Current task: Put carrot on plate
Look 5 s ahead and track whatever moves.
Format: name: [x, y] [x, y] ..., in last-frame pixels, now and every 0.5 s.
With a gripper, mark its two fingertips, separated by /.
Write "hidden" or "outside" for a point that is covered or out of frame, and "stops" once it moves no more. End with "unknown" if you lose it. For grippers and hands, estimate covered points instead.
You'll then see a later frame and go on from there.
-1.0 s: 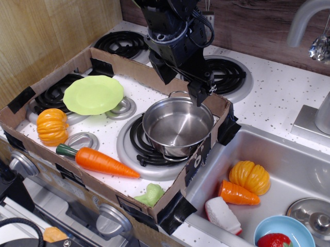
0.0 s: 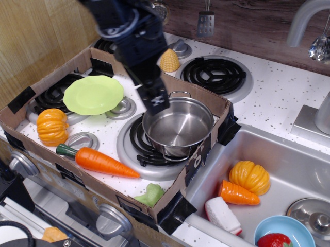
orange toy carrot with green stem: [98, 162] [98, 162] [98, 162] [98, 162] [96, 163] [92, 156] [86, 125] [80, 101] [94, 68] [96, 75] [95, 83]
black robot gripper: [158, 113]/[143, 85] [114, 153]/[119, 122] [112, 171]/[124, 139] [107, 181]/[118, 150] [103, 184]/[113, 157] [101, 173]/[109, 156] [96, 145]/[105, 127] [86, 120]/[96, 104] [98, 86]/[107, 70] [99, 92]/[108, 77] [95, 101]/[110, 78]

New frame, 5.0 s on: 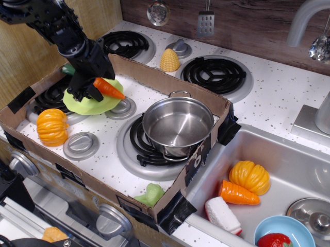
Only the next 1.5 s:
orange toy carrot with green stem: [95, 83] [102, 79] stops
black robot gripper: [95, 101]/[110, 78] [90, 83]/[112, 58] [92, 68]/[113, 42] [92, 68]/[114, 42]

